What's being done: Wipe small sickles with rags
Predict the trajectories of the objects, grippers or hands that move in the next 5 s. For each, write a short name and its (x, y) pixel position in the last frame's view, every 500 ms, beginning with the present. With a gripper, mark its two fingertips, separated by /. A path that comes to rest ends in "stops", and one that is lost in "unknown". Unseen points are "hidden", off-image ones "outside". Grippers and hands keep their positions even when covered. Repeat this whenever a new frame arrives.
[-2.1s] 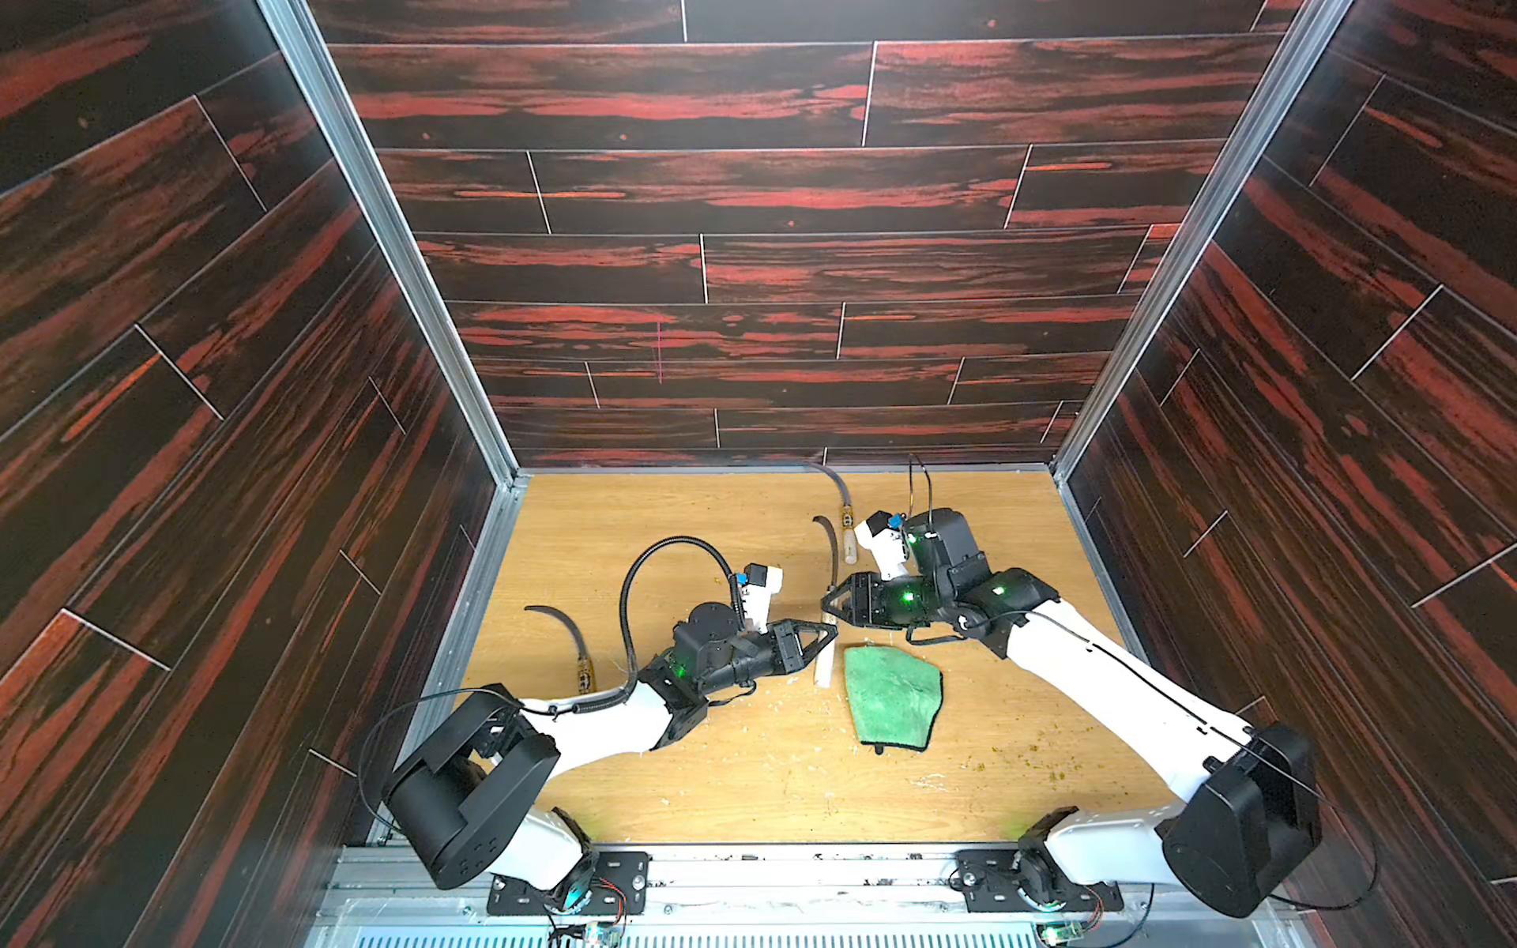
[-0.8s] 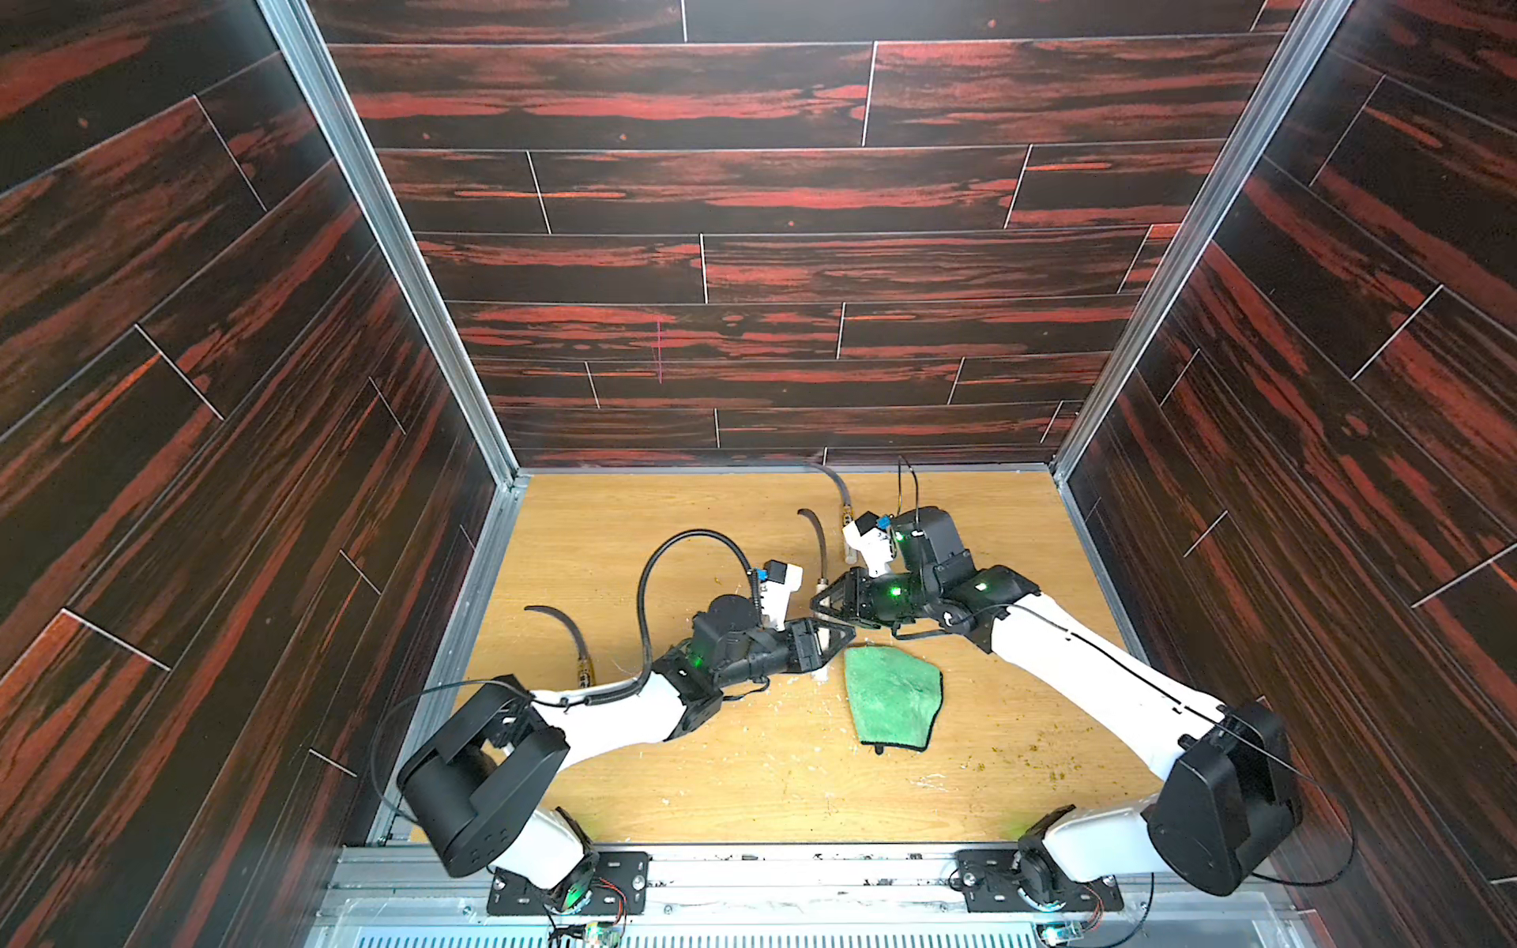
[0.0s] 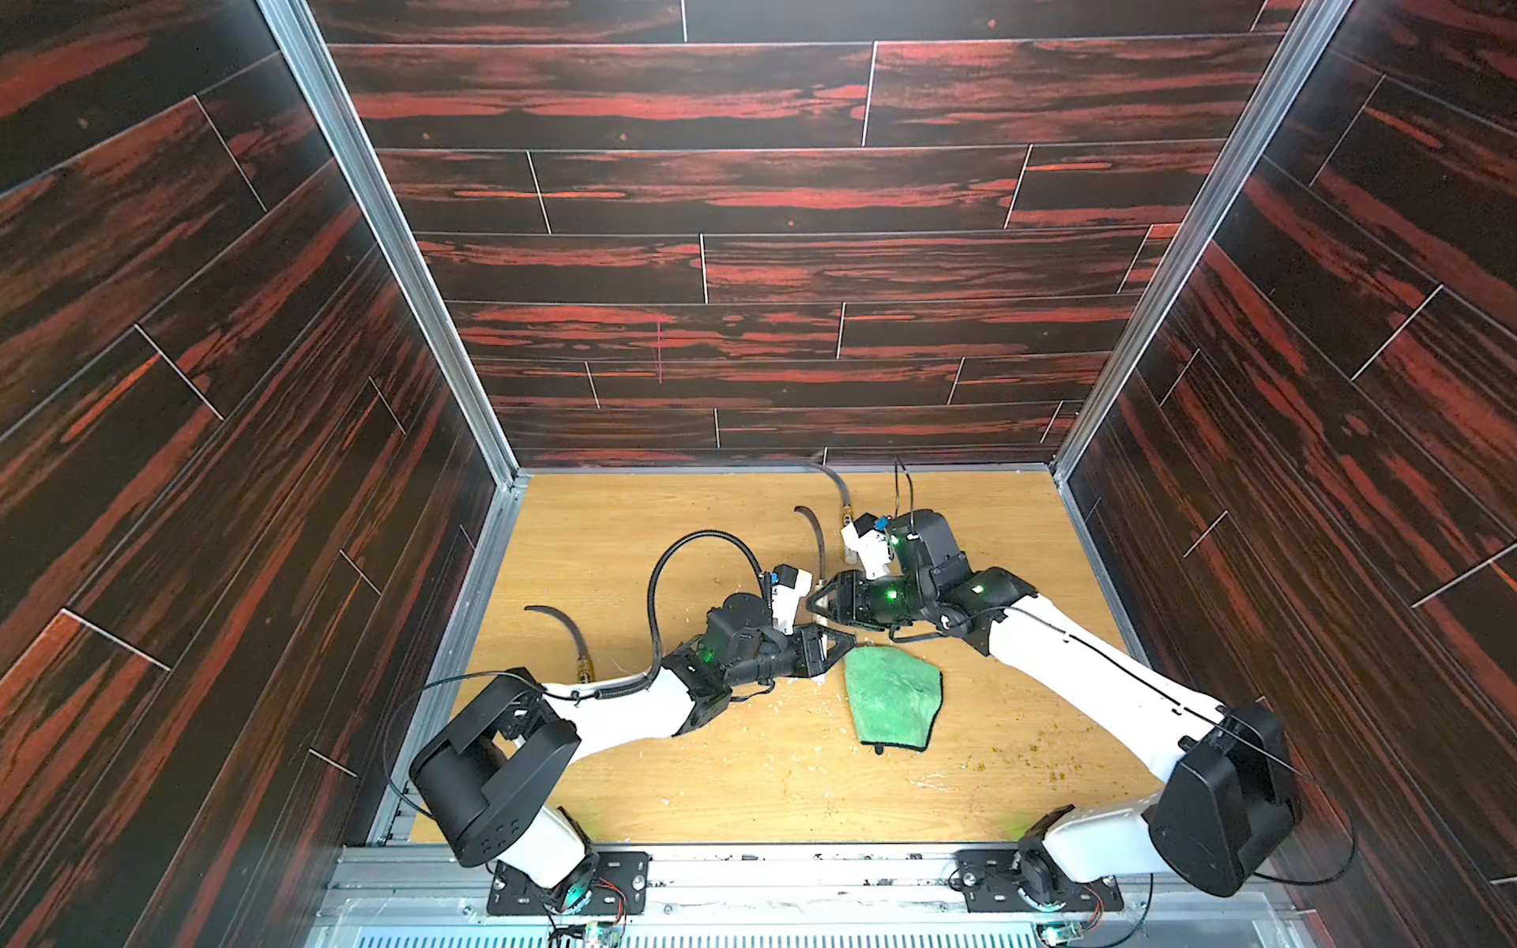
sickle with plain wooden handle: (823, 595) (806, 600) (789, 605) (786, 615) (793, 628) (804, 636) (817, 643) (829, 650) (854, 663) (854, 657) (824, 629)
green rag: (894, 697) (893, 697) (892, 697) (888, 681) (883, 655) (874, 634) (865, 614) (855, 594) (866, 562) (883, 550) (896, 569)
left gripper: (858, 638)/(853, 645) (841, 643)/(838, 652) (825, 649)/(822, 658) (819, 663)/(817, 671) (822, 681)/(820, 689) (826, 695)/(823, 703) (830, 708)/(826, 716) (834, 720)/(829, 730) (851, 739)/(846, 749) (864, 729)/(860, 739) (867, 684)/(864, 693)
right gripper: (806, 597)/(808, 609) (832, 626)/(834, 648) (859, 655)/(860, 686) (873, 661)/(874, 688) (878, 653)/(880, 666) (871, 637)/(872, 646) (859, 618)/(860, 627) (848, 599)/(849, 608) (860, 566)/(860, 576) (876, 556)/(877, 566) (886, 579)/(889, 588)

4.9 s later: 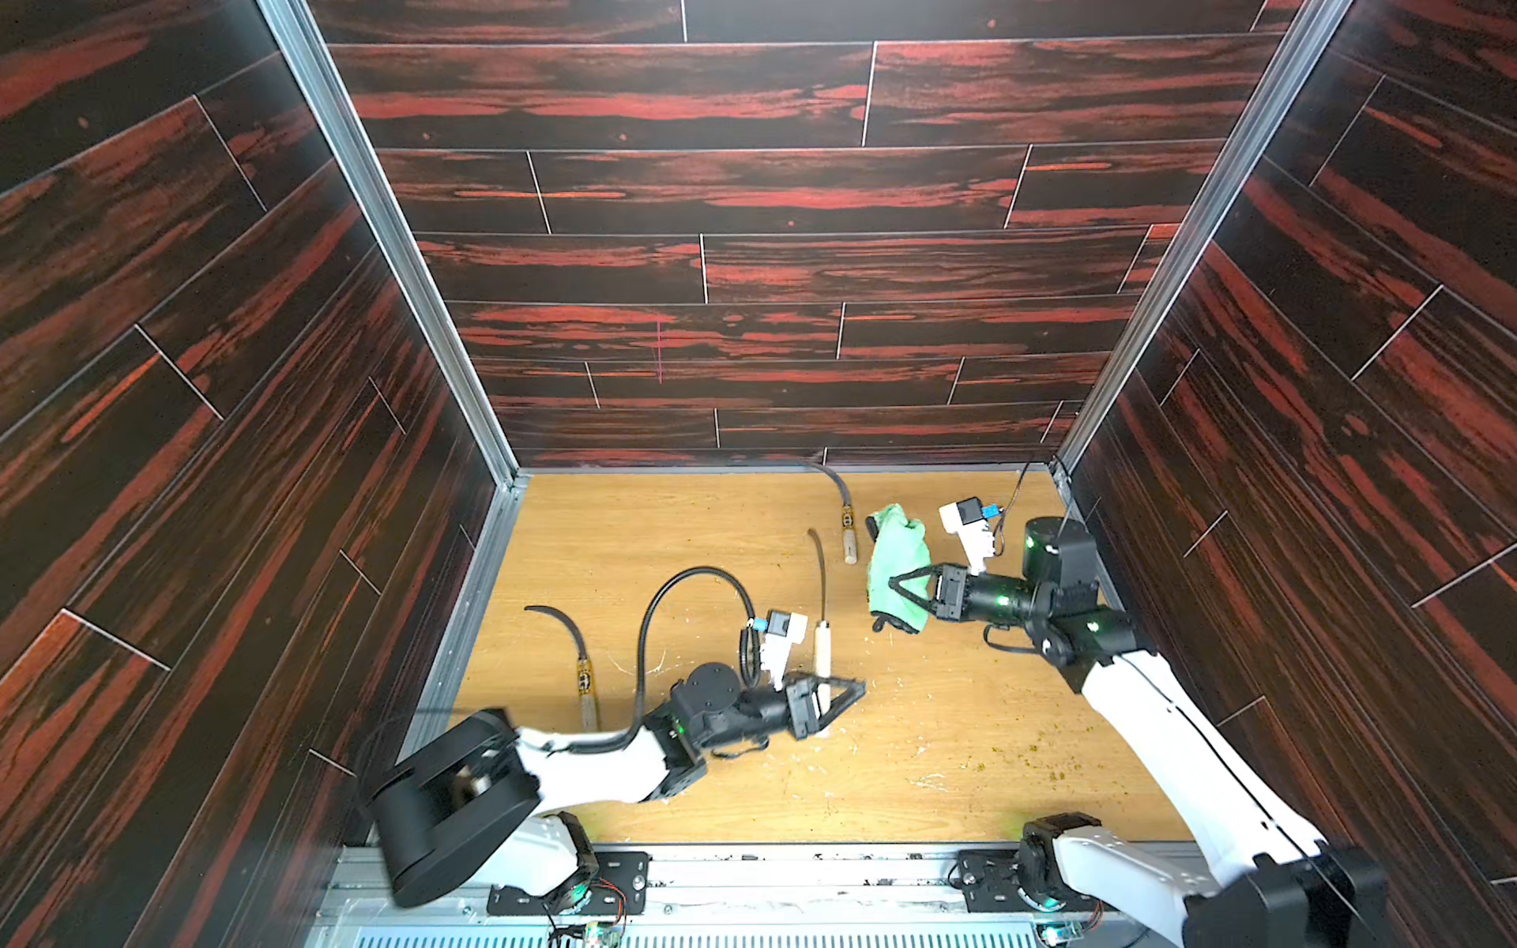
sickle with plain wooden handle: (823, 630) (830, 623) (838, 615) (846, 607) (839, 614) (832, 626) (853, 653) (835, 644) (796, 629) stops
green rag: (898, 569) (885, 568) (871, 567) (858, 566) (849, 571) (830, 557) (828, 542) (838, 547) (850, 575) (831, 590) (818, 575)
left gripper: (865, 685)/(863, 694) (874, 679)/(871, 688) (883, 672)/(880, 682) (891, 666)/(889, 675) (879, 678)/(877, 687) (868, 694)/(865, 704) (873, 734)/(869, 743) (857, 729)/(854, 738) (833, 701)/(830, 710) (840, 699)/(838, 709) (843, 693)/(841, 703)
right gripper: (889, 578)/(891, 588) (877, 581)/(879, 590) (865, 583)/(868, 592) (853, 585)/(856, 595) (851, 588)/(853, 597) (844, 571)/(846, 581) (834, 548)/(835, 558) (835, 558)/(835, 567) (846, 586)/(846, 595) (828, 599)/(828, 609) (819, 585)/(821, 594)

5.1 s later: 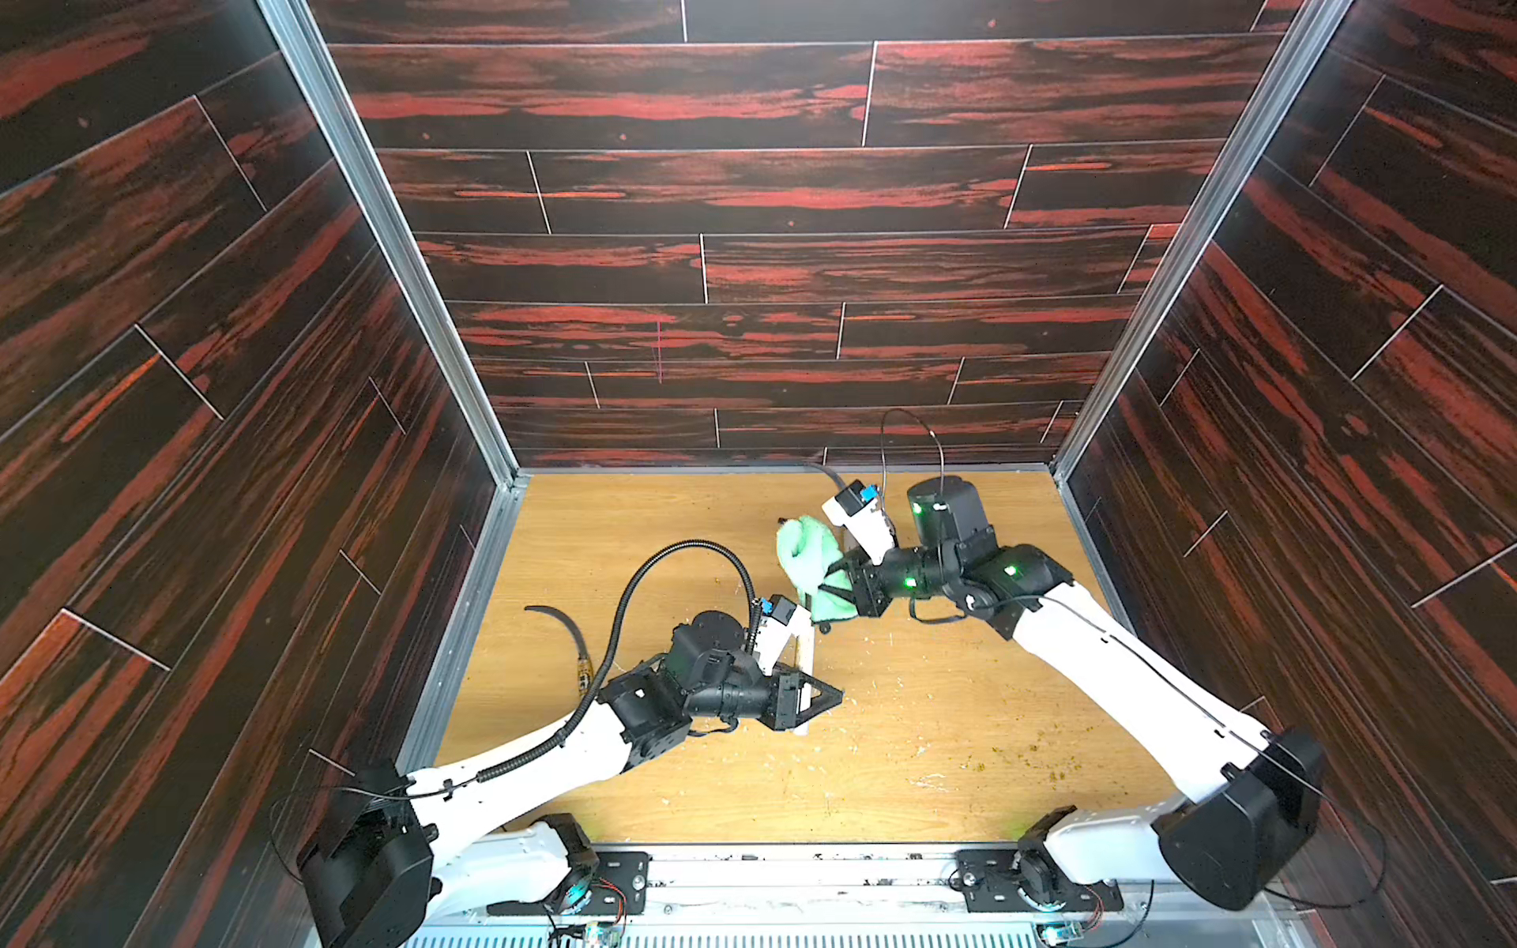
green rag: (815, 571) (811, 540) (842, 530) (873, 529) (840, 553) (823, 564) (823, 561) (823, 568) (823, 566) (828, 541) (875, 517)
left gripper: (844, 692)/(841, 702) (846, 709)/(841, 718) (848, 722)/(845, 732) (828, 716)/(823, 725) (807, 708)/(803, 717) (796, 702)/(792, 711) (790, 699)/(786, 709) (792, 696)/(787, 705) (794, 694)/(789, 704) (795, 700)/(790, 709) (806, 709)/(801, 718)
right gripper: (818, 581)/(820, 590) (820, 547)/(820, 557) (840, 538)/(842, 547) (870, 539)/(873, 549) (837, 563)/(840, 573) (821, 574)/(823, 583) (820, 571)/(823, 580) (819, 577)/(821, 587) (821, 575)/(823, 585) (830, 550)/(832, 560) (865, 521)/(868, 531)

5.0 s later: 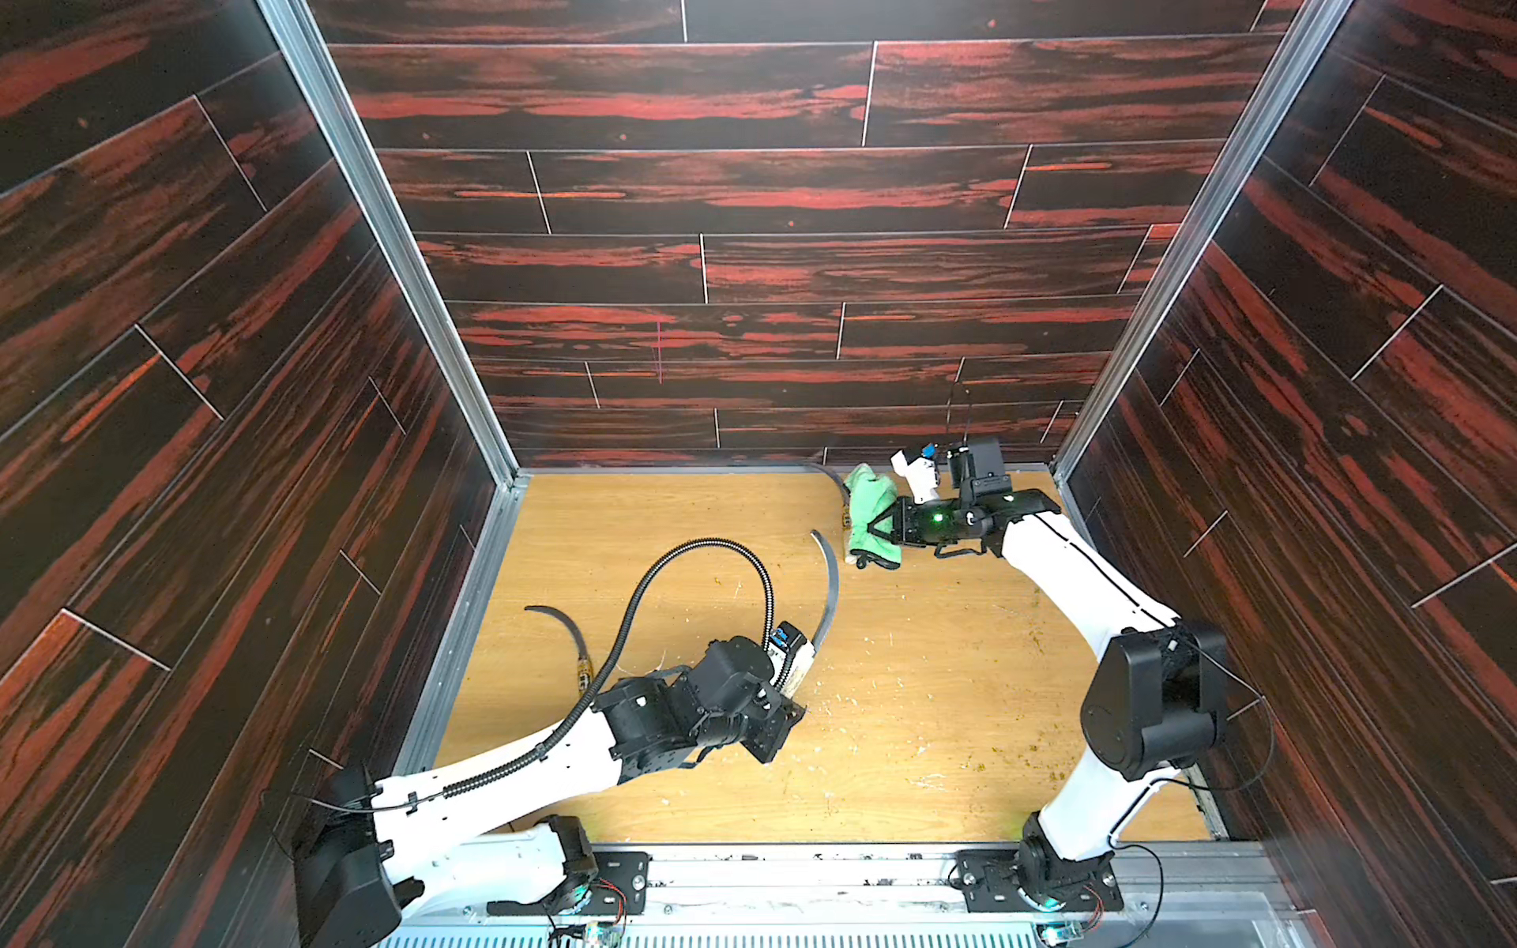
sickle with plain wooden handle: (818, 640) (820, 644) (821, 644) (823, 646) (826, 641) (815, 629) (795, 604) (792, 575) (791, 562) (790, 548) (791, 546)
green rag: (875, 517) (865, 552) (837, 559) (843, 514) (892, 539) (924, 566) (927, 586) (927, 593) (928, 600) (929, 606) (929, 613)
left gripper: (806, 709)/(801, 718) (804, 708)/(798, 717) (804, 708)/(796, 718) (806, 714)/(798, 723) (815, 715)/(803, 721) (814, 701)/(800, 704) (804, 663)/(789, 665) (799, 627)/(782, 627) (797, 607)/(779, 607) (795, 586)/(776, 586) (799, 579)/(771, 578)
right gripper: (865, 521)/(868, 531) (859, 562)/(862, 571) (834, 569)/(837, 579) (840, 525)/(843, 535) (890, 548)/(892, 557) (922, 573)/(924, 583) (924, 592)/(927, 602) (924, 598)/(927, 607) (924, 604)/(927, 614) (924, 611)/(927, 621) (924, 617)/(927, 627)

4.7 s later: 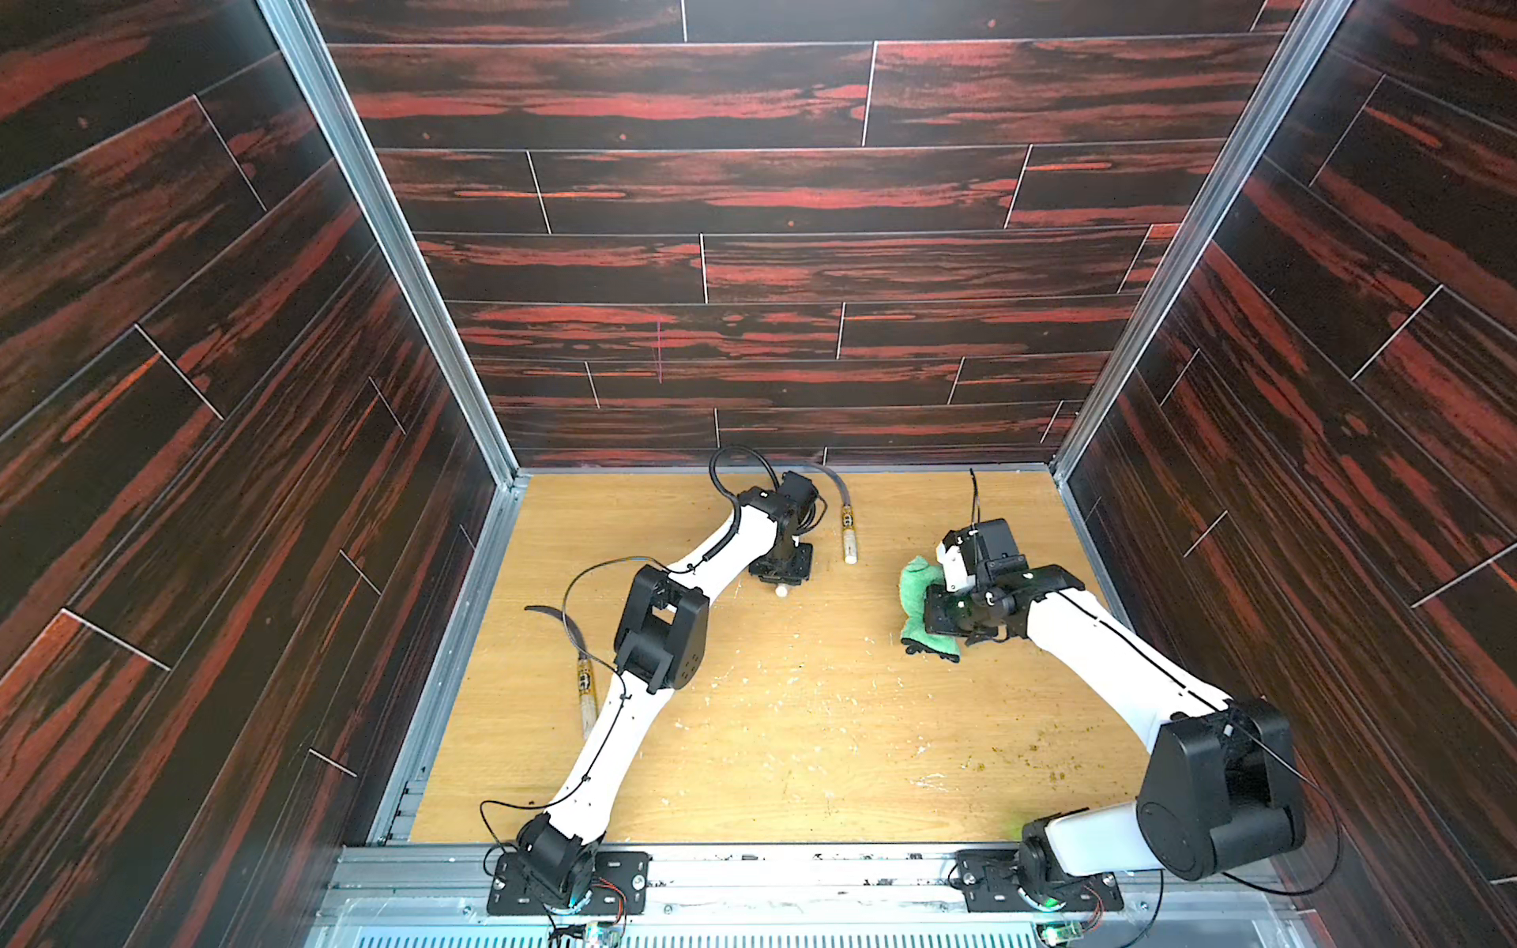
sickle with yellow-labelled handle: (578, 661) (578, 661) (578, 661) (578, 661) (578, 661) (578, 661) (576, 662) (564, 668) (578, 664) (693, 660) (815, 687)
left gripper: (794, 578)/(775, 578) (802, 580)/(769, 578) (766, 584)/(726, 582) (671, 684)/(632, 689) (634, 735)/(595, 742) (621, 736)/(590, 743) (611, 729)/(590, 736) (606, 726)/(590, 734) (617, 721)/(603, 727) (703, 725)/(688, 726) (789, 768)/(775, 761)

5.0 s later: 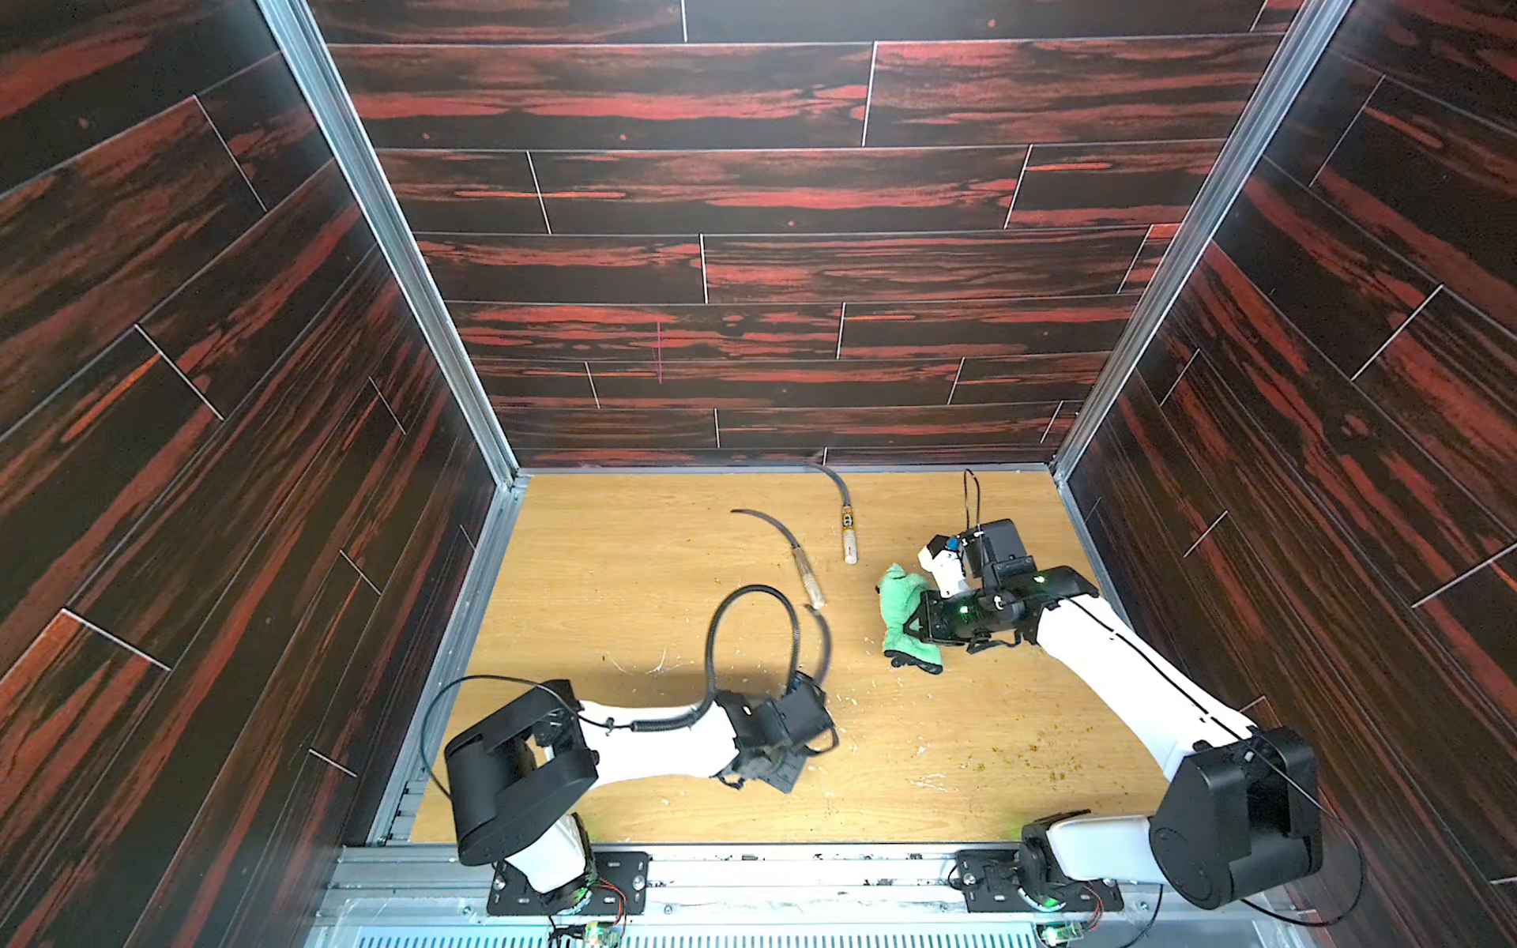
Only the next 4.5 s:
green rag: (908, 616) (887, 623) (846, 652) (834, 675) (821, 697) (813, 712) (823, 695) (833, 678) (838, 659) (822, 698)
sickle with yellow-labelled handle: (815, 687) (834, 702) (823, 713) stops
right gripper: (903, 623)/(905, 633) (877, 630)/(879, 640) (839, 654)/(841, 664) (826, 678)/(830, 687) (814, 702)/(818, 711) (806, 717)/(811, 726) (818, 700)/(823, 708) (830, 682)/(834, 690) (835, 664)/(839, 671) (813, 702)/(817, 710)

